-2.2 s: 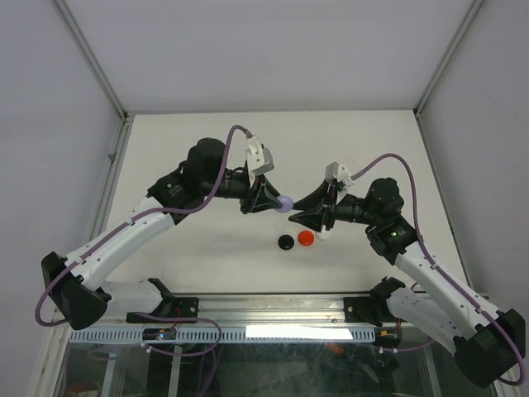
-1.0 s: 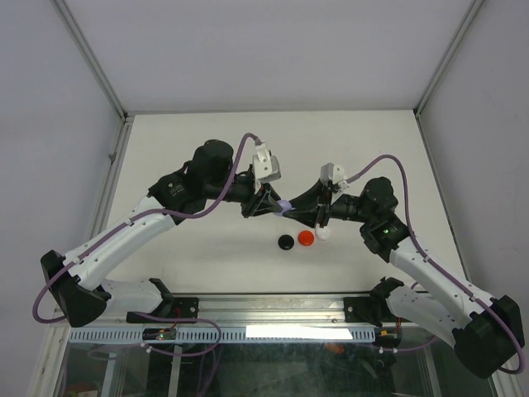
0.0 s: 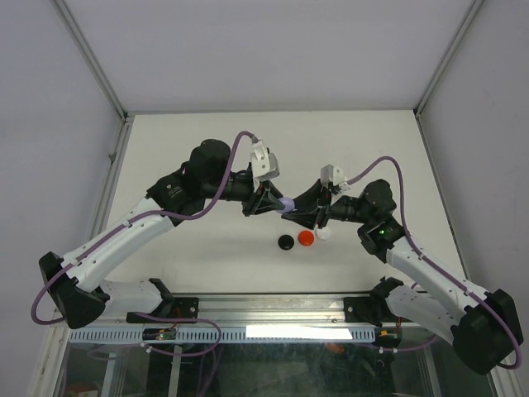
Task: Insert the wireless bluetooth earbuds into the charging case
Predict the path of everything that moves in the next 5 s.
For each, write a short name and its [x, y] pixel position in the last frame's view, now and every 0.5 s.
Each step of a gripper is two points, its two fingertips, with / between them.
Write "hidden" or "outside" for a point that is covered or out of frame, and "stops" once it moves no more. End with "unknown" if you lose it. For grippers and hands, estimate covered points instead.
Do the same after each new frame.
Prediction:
purple charging case: [285, 205] [285, 207] [285, 211] [287, 212] [288, 211] [289, 211] [298, 202] [303, 198] stops
robot's left gripper: [284, 200]/[285, 206] [284, 202]/[285, 208] [282, 195]/[286, 211] [283, 194]/[287, 214] [284, 193]/[288, 209] [284, 183]/[290, 198] [263, 163]/[280, 176] [253, 168]/[270, 170] [262, 159]/[278, 161] [263, 168]/[277, 171] [262, 173]/[275, 176]
robot's right gripper: [281, 215]/[282, 206] [281, 215]/[281, 209] [281, 217]/[281, 211] [282, 219]/[283, 212] [283, 218]/[284, 211] [284, 220]/[285, 213] [292, 209]/[295, 203] [298, 206]/[301, 201] stops

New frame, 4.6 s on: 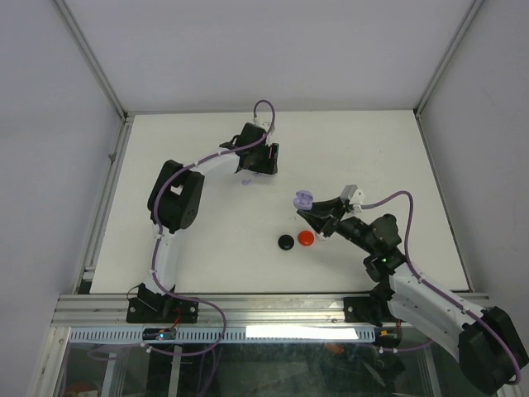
purple charging case: [303, 200] [304, 200] [304, 200] [304, 201] [303, 201] [303, 201] [303, 201] [302, 198] [302, 190] [303, 187] [304, 184]
robot's left gripper: [263, 169]/[277, 172] [261, 175]/[274, 178] [258, 169]/[271, 171] [252, 167]/[263, 169] [254, 174]/[263, 175] [256, 174]/[262, 175] [257, 174]/[261, 175] [256, 165]/[260, 166] [268, 154]/[272, 155] [277, 152]/[281, 153] [295, 161]/[299, 162]
robot's right gripper: [298, 208]/[301, 204] [299, 208]/[302, 203] [299, 208]/[302, 203] [299, 208]/[302, 204] [298, 209]/[301, 204] [298, 209]/[301, 204] [298, 210]/[301, 205] [297, 206]/[300, 202] [296, 197]/[300, 192] [297, 190]/[301, 186] [297, 189]/[301, 185]

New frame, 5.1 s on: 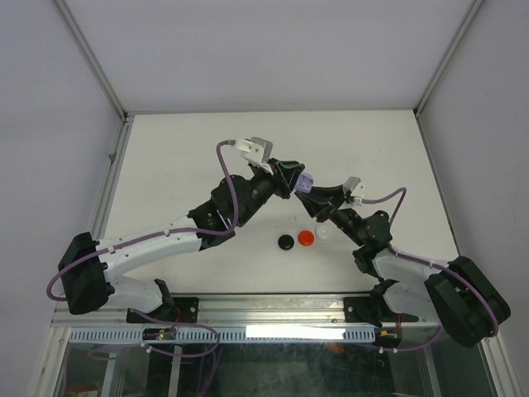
purple charging case: [304, 184] [307, 184] [308, 183] [308, 182] [311, 181] [316, 183] [318, 187] stops
robot's left gripper: [299, 162]/[303, 164] [307, 170]/[311, 172] [309, 173]/[313, 176] [308, 176]/[312, 179] [303, 175]/[317, 184] [277, 164]/[301, 174] [248, 163]/[271, 166] [248, 168]/[268, 169] [250, 178]/[268, 180] [251, 183]/[268, 185] [248, 183]/[265, 185]
robot's right gripper: [297, 189]/[301, 185] [298, 188]/[302, 184] [299, 188]/[302, 183] [299, 188]/[302, 183] [299, 187]/[303, 183] [308, 188]/[312, 184] [311, 193]/[315, 190] stops

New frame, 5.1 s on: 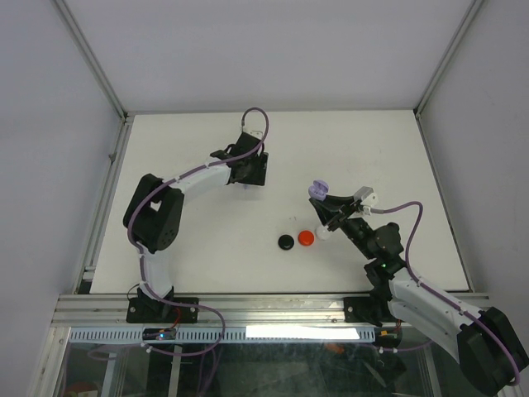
purple charging case: [318, 190] [318, 190] [318, 190] [318, 191] [318, 191] [318, 191] [317, 192] [315, 191] [313, 185] [310, 182] [309, 183]
purple earbud: [246, 185] [246, 185] [246, 185] [246, 186] [246, 187] [247, 187] [246, 187] [244, 184] hidden hidden [299, 178]
robot's left gripper: [246, 179]/[262, 181] [244, 180]/[255, 182] [241, 183]/[250, 184] [245, 183]/[250, 183] [245, 183]/[250, 184] [245, 186]/[250, 187] [246, 186]/[250, 187] [248, 172]/[252, 173] [267, 162]/[271, 163] [285, 168]/[289, 171] [297, 174]/[300, 177]
robot's right gripper: [312, 196]/[316, 193] [312, 197]/[316, 193] [312, 197]/[316, 193] [312, 197]/[316, 193] [312, 197]/[316, 193] [311, 198]/[316, 195] [311, 198]/[315, 195] [308, 199]/[313, 195] [306, 192]/[310, 188] [303, 188]/[307, 184] [301, 190]/[305, 186]

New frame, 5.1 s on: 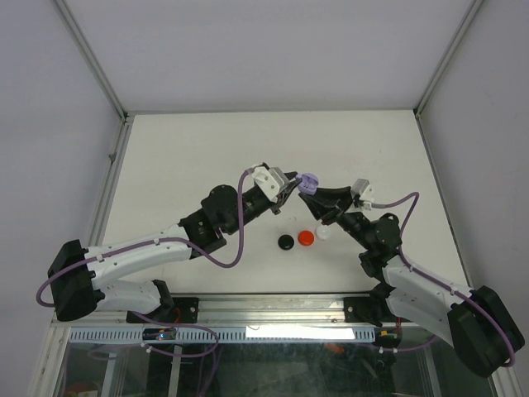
robot's left gripper: [299, 174]/[302, 178] [303, 175]/[306, 179] [304, 178]/[307, 182] [303, 180]/[307, 185] [303, 184]/[307, 191] [296, 177]/[307, 193] [284, 163]/[310, 184] [285, 170]/[312, 188] [280, 169]/[308, 186] [269, 162]/[297, 175] [269, 160]/[289, 174]

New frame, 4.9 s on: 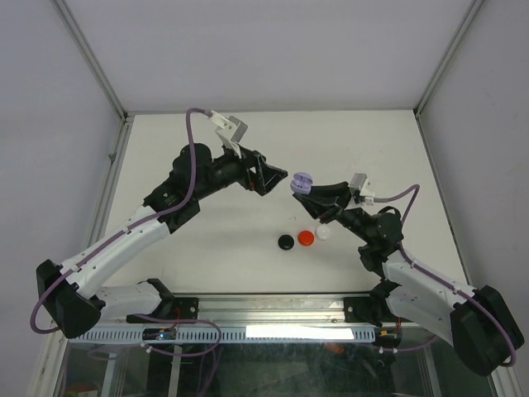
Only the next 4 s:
purple charging case: [302, 184] [292, 184] [289, 187] [285, 196] [302, 197] [303, 210] [303, 216] stops
robot's left gripper: [266, 158]/[287, 172] [289, 177]/[301, 190] [293, 179]/[299, 193] [270, 166]/[284, 178] [205, 163]/[235, 168] [175, 165]/[207, 163] [163, 164]/[193, 157] [149, 176]/[179, 172] [137, 190]/[167, 187]
robot's right gripper: [295, 190]/[298, 185] [285, 194]/[287, 189] [283, 197]/[285, 192] [282, 204]/[285, 200] [299, 208]/[303, 207] [299, 219]/[303, 219] [298, 220]/[310, 222] [324, 197]/[351, 197] [375, 199]/[407, 200]

